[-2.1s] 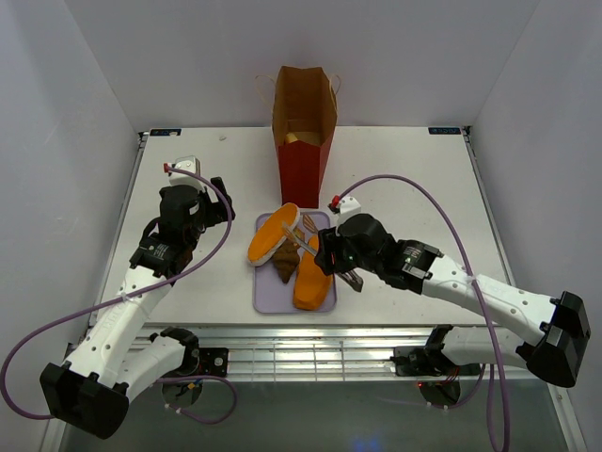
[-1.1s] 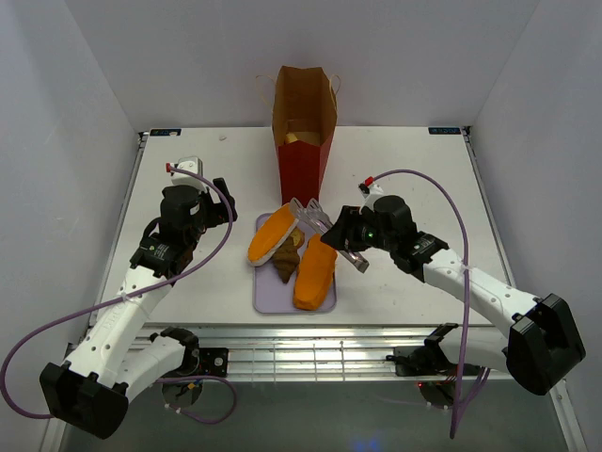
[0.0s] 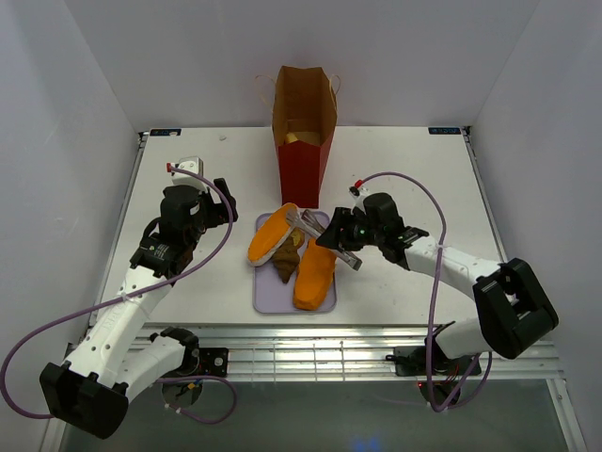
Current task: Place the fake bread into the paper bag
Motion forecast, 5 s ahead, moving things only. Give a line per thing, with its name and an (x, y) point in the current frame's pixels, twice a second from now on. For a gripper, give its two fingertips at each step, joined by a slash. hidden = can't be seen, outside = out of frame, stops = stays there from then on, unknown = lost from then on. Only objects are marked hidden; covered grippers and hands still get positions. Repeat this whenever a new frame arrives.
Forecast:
oval orange bread with white rim: (274, 234) (274, 234) (273, 232) (272, 226) (271, 218) (269, 196) (265, 146) (285, 108) (298, 84) (296, 97) (297, 122)
metal tongs: (325, 240) (321, 239) (319, 235) (320, 227) (321, 218) (324, 198) (327, 155) (340, 121) (347, 97) (342, 97) (340, 90)
robot's right gripper: (317, 241)/(329, 242) (312, 237)/(323, 238) (312, 239)/(320, 240) (312, 231)/(318, 232) (315, 228)/(320, 228) (316, 200)/(321, 199) (320, 162)/(325, 160) (331, 125)/(338, 124) (341, 99)/(347, 99) (334, 103)/(340, 103) (331, 93)/(343, 93)

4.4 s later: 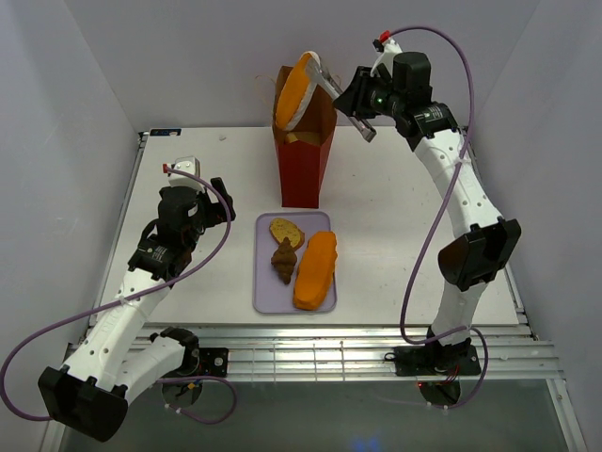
oval orange bread with white rim: (296, 91) (297, 116) (302, 121) stops
metal tongs: (342, 99) (340, 91) (342, 91) (351, 118) (346, 174) (338, 225) (334, 238) (329, 242) (323, 241) stops
robot's right gripper: (335, 103)/(342, 103) (330, 94)/(342, 94) (333, 92)/(345, 92) (347, 122)/(358, 120) (326, 197)/(337, 191) (330, 233)/(342, 228) (324, 244)/(335, 239) (322, 249)/(334, 244) (315, 244)/(324, 240) (317, 251)/(324, 247) (317, 243)/(321, 241)

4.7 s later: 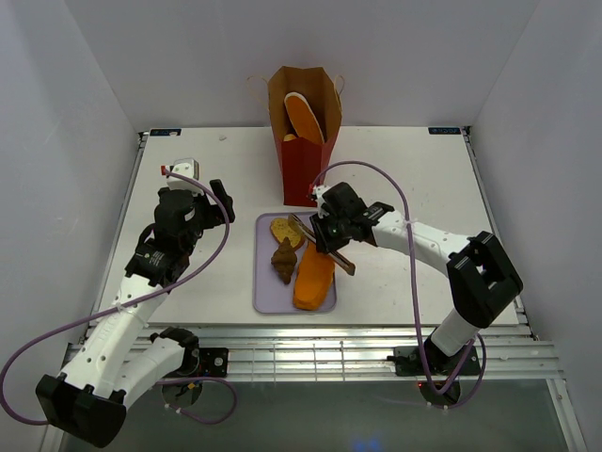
speckled yellow bread slice: (288, 233) (289, 226) (289, 220) (290, 211) (287, 199) (279, 176) (272, 127) (291, 115) (307, 142) hidden hidden
metal tongs: (322, 245) (321, 237) (321, 230) (322, 221) (324, 213) (323, 193) (320, 152) (328, 129) (335, 128) (354, 133) (379, 181)
robot's right gripper: (318, 249)/(324, 246) (317, 242)/(320, 240) (316, 231)/(320, 229) (319, 225)/(323, 224) (321, 219)/(325, 217) (319, 199)/(322, 197) (313, 156)/(317, 154) (323, 135)/(330, 132) (327, 134)/(336, 131) (346, 138)/(357, 134) (374, 199)/(387, 196)

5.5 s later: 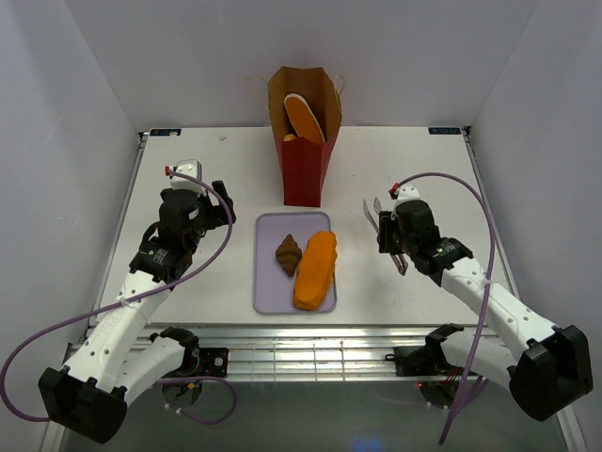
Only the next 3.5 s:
metal tongs: (388, 236) (380, 242) (376, 247) (374, 252) stops
robot's right gripper: (379, 238)/(391, 236) (372, 244)/(384, 243) (367, 250)/(383, 249) (364, 255)/(383, 254) (361, 258)/(384, 256) (362, 247)/(389, 245) (367, 190)/(397, 190) (377, 187)/(408, 188)

